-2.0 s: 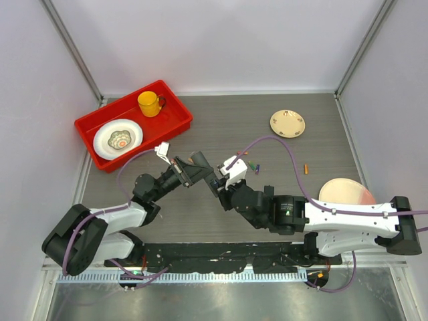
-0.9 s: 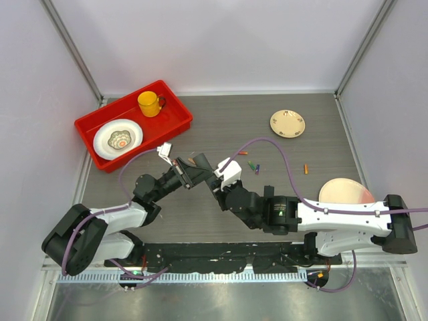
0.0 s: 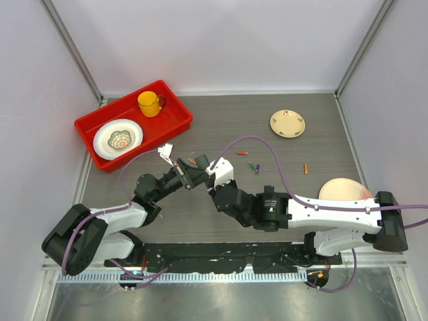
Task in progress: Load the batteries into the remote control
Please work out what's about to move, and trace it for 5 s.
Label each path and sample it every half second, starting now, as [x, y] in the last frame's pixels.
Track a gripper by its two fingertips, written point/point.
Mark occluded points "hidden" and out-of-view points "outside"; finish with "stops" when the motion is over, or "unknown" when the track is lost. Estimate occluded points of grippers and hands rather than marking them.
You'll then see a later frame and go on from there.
robot's right gripper: [211, 191]/[213, 189] [211, 190]/[214, 189] [210, 190]/[214, 187] [209, 190]/[215, 186] [207, 188]/[215, 184] [208, 189]/[216, 184] [211, 178]/[226, 171] [221, 176]/[235, 172] [215, 182]/[224, 181] [212, 183]/[220, 184] [212, 181]/[218, 183]

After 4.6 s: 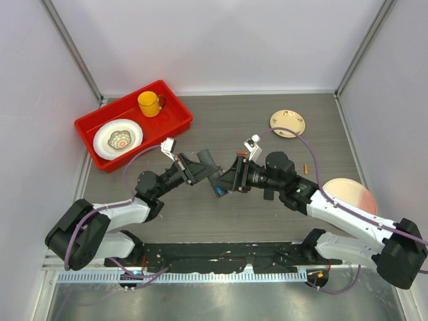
robot's right gripper: [212, 183]/[219, 184] [213, 182]/[218, 183] [213, 182]/[218, 184] [214, 183]/[217, 184] [214, 184]/[217, 184] [214, 185]/[216, 186] [212, 187]/[218, 188] [217, 176]/[227, 175] [224, 182]/[235, 179] [223, 185]/[234, 182] [221, 187]/[232, 183]

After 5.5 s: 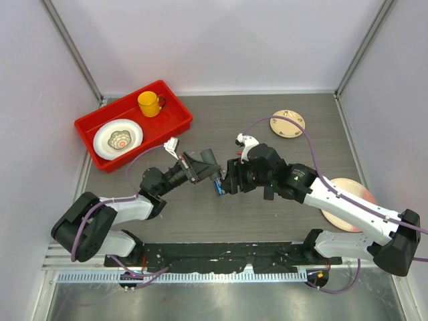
black remote control: [213, 172] [214, 172] [209, 174] [204, 178] [198, 187] [195, 192] stops
blue battery: [218, 187] [219, 186] [214, 188] [209, 193] [203, 202] [200, 207] [200, 208] [200, 208] stops
robot's left gripper: [220, 166]/[220, 166] [220, 166]/[220, 165] [220, 166]/[220, 166] [204, 174]/[204, 174] [199, 183]/[199, 184] [200, 185]/[200, 185] [201, 185]/[201, 185] [201, 186]/[201, 186] stops
robot's right gripper: [222, 186]/[234, 182] [224, 184]/[237, 180] [230, 175]/[244, 171] [240, 184]/[252, 181] [222, 177]/[235, 173] [224, 181]/[236, 175] [227, 179]/[232, 177] [232, 181]/[232, 180] [241, 188]/[242, 188] [240, 186]/[240, 186] [233, 175]/[234, 174]

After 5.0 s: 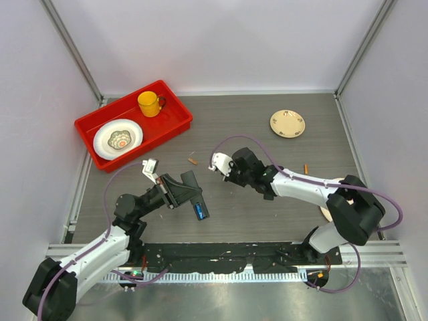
robot's right gripper: [233, 174]/[234, 174] [234, 184]/[234, 183] [236, 190]/[235, 185] [229, 182]/[234, 161] [224, 161]/[247, 160] [226, 182]/[247, 181] [227, 185]/[245, 183] [226, 184]/[241, 182] [228, 184]/[239, 183] [226, 177]/[235, 171] [233, 188]/[232, 176]

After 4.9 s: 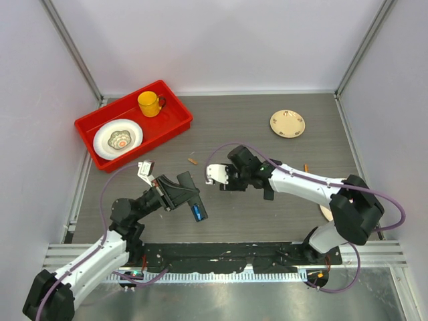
black remote control: [192, 197] [192, 197] [191, 197] [192, 197] [192, 197] [193, 197] [193, 197] [194, 197] [194, 197] [196, 195] [207, 184]
blue battery: [197, 212] [197, 212] [196, 212] [196, 213] [196, 213] [197, 213] [198, 213] [198, 213] [198, 212] [201, 210] [212, 199]
black battery: hidden hidden hidden [235, 195] [235, 195] [235, 195] [235, 195] [235, 195] [235, 195] [235, 193] [236, 184]
robot's left gripper: [198, 189]/[198, 190] [198, 189]/[198, 190] [197, 189]/[197, 190] [197, 189]/[197, 190] [198, 190]/[198, 190] [199, 190]/[198, 190] [199, 190]/[199, 190] [199, 190]/[199, 190] [199, 190]/[199, 190] [201, 189]/[201, 189] [212, 178]/[212, 178]
robot's right gripper: [232, 185]/[232, 174] [234, 200]/[231, 190] [233, 202]/[232, 191] [228, 195]/[230, 175] [217, 156]/[238, 156] [231, 190]/[242, 189] [232, 196]/[239, 195] [232, 197]/[238, 196] [233, 199]/[237, 198] [238, 196]/[239, 196] [239, 188]/[240, 187]

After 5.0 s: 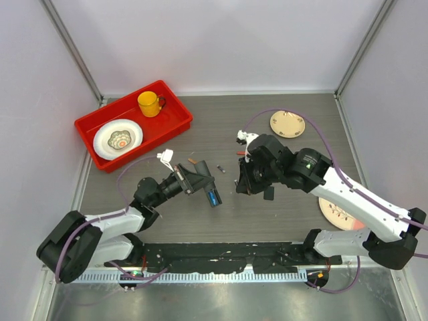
black remote control: [208, 183] [213, 183] [211, 184] [210, 185] [212, 187] [214, 188] [214, 189] [214, 190] [215, 191] [216, 190] [219, 185]
blue battery: [213, 198] [217, 197] [217, 198] [215, 199] [217, 201] [219, 201] [218, 202] [218, 204] [219, 205] [220, 204] [223, 199]
black battery: [236, 183] [225, 197] [221, 197] hidden [221, 200] [223, 200] [222, 202] [222, 203] [223, 203] [224, 203] [227, 199]
robot's left gripper: [213, 177]/[213, 177] [218, 176]/[218, 176] [218, 177]/[218, 177] [217, 178]/[217, 178] [218, 180]/[218, 179] [219, 181]/[219, 180] [219, 183]/[219, 182] [219, 183]/[219, 183] [220, 184]/[220, 184] [221, 184]/[221, 183] [225, 179]/[225, 178]
robot's right gripper: [239, 190]/[240, 190] [230, 205]/[230, 204] [224, 205]/[225, 205] [224, 205]/[224, 205] [223, 202]/[224, 202] [225, 202]/[226, 202] [223, 205]/[226, 204] [220, 206]/[227, 203] [214, 201]/[225, 196] [227, 194]/[244, 187] [225, 197]/[239, 193]

